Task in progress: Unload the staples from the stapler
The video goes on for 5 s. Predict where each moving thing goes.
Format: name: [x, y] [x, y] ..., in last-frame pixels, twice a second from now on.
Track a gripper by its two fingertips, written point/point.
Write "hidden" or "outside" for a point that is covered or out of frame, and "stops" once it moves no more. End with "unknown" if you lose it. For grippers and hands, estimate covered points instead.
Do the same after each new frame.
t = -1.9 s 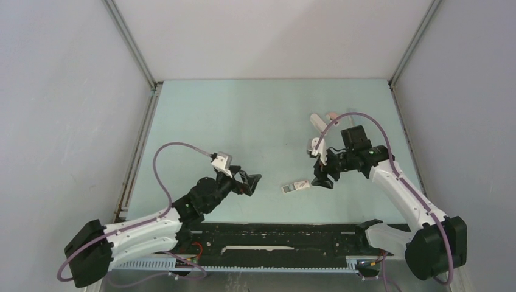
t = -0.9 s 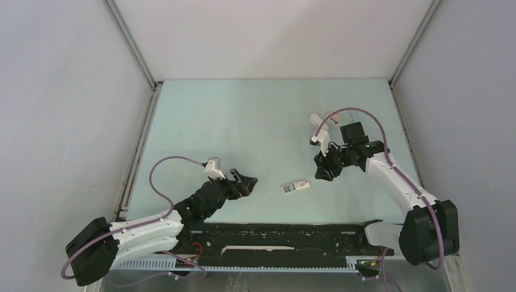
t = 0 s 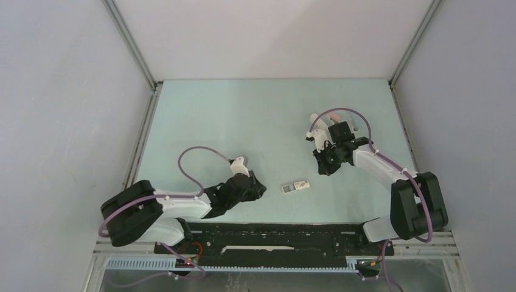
robot's left gripper: [261, 188]/[265, 187] [274, 189]/[275, 189] [280, 191]/[281, 190] [282, 190]/[283, 190] [281, 190]/[283, 190] [280, 188]/[281, 188] [280, 188]/[281, 188] [280, 190]/[280, 190] [284, 189]/[284, 189] [282, 190]/[282, 190] [275, 193]/[281, 192]
robot's right gripper: [319, 173]/[319, 173] [313, 181]/[313, 181] [310, 184]/[310, 184] [309, 184]/[309, 184] [310, 184]/[310, 184] [313, 183]/[313, 183] [311, 185]/[311, 185] [310, 186]/[310, 186] stops

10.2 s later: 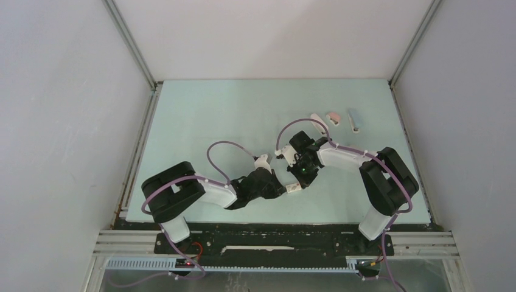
robot's left gripper: [285, 189]/[285, 189] [284, 189]/[284, 189] [265, 178]/[270, 178] [225, 160]/[245, 160] [186, 133]/[211, 134] [188, 143]/[213, 146] stops
robot's right gripper: [303, 188]/[303, 188] [303, 187]/[303, 187] [313, 180]/[313, 180] [340, 153]/[347, 148] [335, 142]/[351, 125] [339, 143]/[349, 130] [341, 138]/[349, 128] [341, 137]/[350, 127] [341, 135]/[350, 127] [343, 130]/[353, 124] [344, 129]/[354, 124]

